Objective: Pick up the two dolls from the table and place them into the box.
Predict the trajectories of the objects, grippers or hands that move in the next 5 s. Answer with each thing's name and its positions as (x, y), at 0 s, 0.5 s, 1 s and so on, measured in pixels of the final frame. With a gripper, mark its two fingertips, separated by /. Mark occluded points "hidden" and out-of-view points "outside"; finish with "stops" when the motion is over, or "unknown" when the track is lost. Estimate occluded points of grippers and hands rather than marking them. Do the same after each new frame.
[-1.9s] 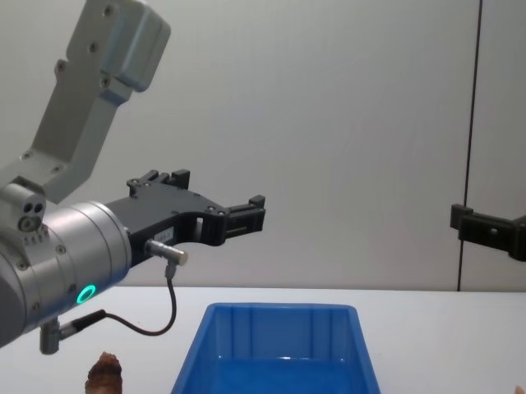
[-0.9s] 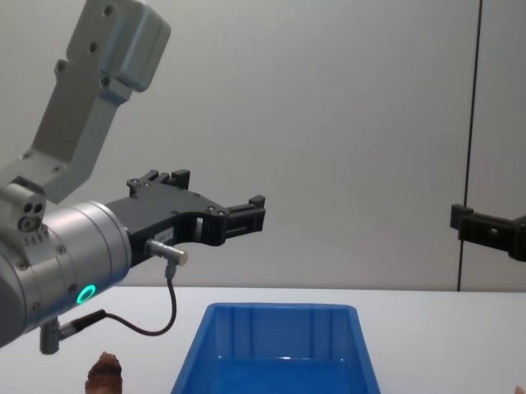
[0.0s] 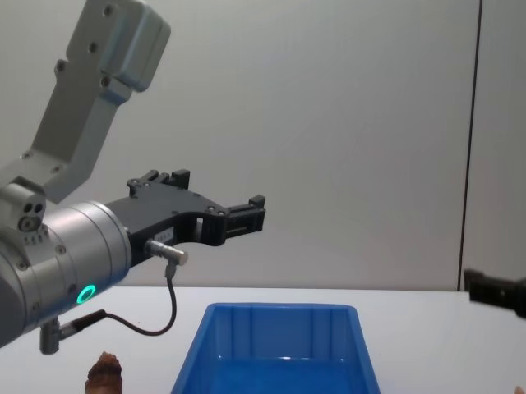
pink toy pig: (521, 391) (521, 391) hidden (521, 391) (520, 391) (517, 390) (512, 380) (478, 323) (413, 276) (335, 334) (278, 380)
robot's right gripper: (465, 282)/outside (480, 352)/outside outside outside outside outside outside (461, 327)/(490, 324) (392, 263)/(419, 259) (294, 249)/(325, 242) (228, 274)/(289, 256)

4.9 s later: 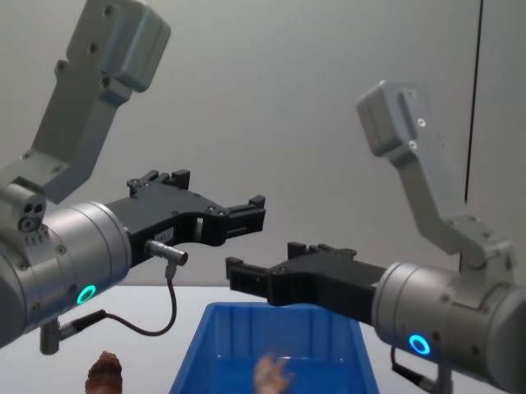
pink toy pig: (273, 380) (293, 382) stops
round blue toy: hidden hidden hidden hidden hidden hidden hidden hidden (394, 326) (370, 330) (330, 370)
robot's right gripper: (232, 271)/(286, 255) (259, 285)/(326, 267) (308, 300)/(376, 281) (351, 322)/(419, 302) (387, 358)/(454, 335) outside/(459, 380) outside outside (380, 322)/(391, 317) (347, 290)/(354, 287) (297, 336)/(316, 326)

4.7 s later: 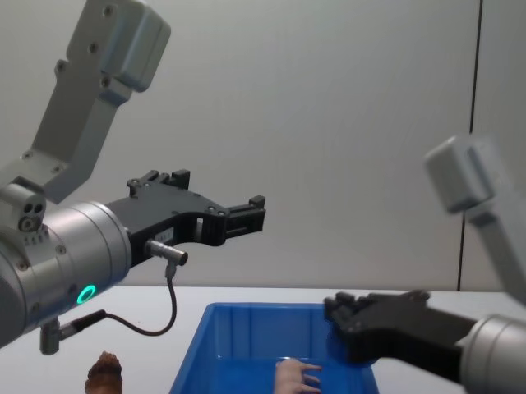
round blue toy: (353, 341) (314, 388) stops
robot's left gripper: (183, 177)/(253, 201) (183, 177)/(253, 201) (183, 177)/(253, 201) (183, 177)/(253, 201) (183, 177)/(253, 201) (162, 191)/(233, 211) (106, 238)/(178, 248) (61, 296)/(134, 299) (40, 350)/(114, 349) (40, 388)/(114, 384) outside
robot's right gripper: (329, 310)/(335, 307) (277, 337)/(307, 322) (243, 298)/(304, 277) (310, 298)/(374, 281) (385, 313)/(452, 299) (413, 319)/(482, 305) (422, 321)/(491, 307) stops

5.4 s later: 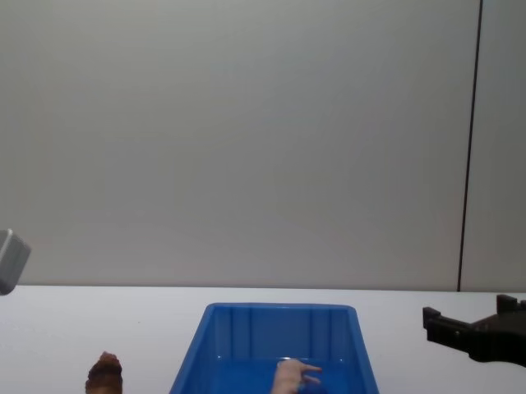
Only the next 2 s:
pink toy pig: (291, 382) (291, 382) (293, 382) (305, 381) (316, 380)
round blue toy: (313, 388) (313, 388) (314, 389) (321, 390) (327, 391)
brown toy lion: (104, 381) (126, 341) (153, 315) (200, 347) (247, 379)
robot's left gripper: outside (92, 382)/(114, 382) (134, 300)/(155, 302) (193, 256)/(213, 260) (233, 246)/(280, 256)

